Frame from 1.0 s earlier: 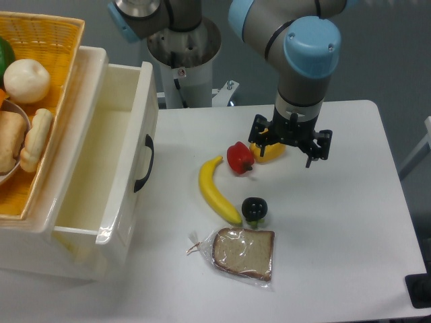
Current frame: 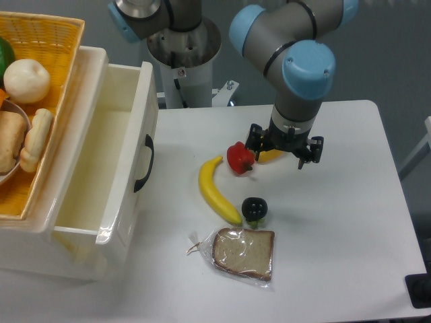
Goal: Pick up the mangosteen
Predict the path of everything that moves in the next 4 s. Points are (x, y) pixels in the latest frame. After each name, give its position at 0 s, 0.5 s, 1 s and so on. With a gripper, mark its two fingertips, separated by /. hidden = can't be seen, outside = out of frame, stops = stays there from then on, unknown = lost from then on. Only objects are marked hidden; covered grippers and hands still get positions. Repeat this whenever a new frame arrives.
dark mangosteen: (255, 210) (255, 210) (255, 210) (255, 210) (255, 210) (255, 210) (256, 211) (259, 210) (267, 207)
gripper: (298, 164)/(259, 156) (296, 174)/(258, 174) (290, 196)/(255, 200) (277, 204)/(243, 206) (271, 206)/(237, 207) (274, 206)/(240, 206) (272, 206)/(243, 206) (267, 207)/(250, 207) (276, 207)/(259, 204)

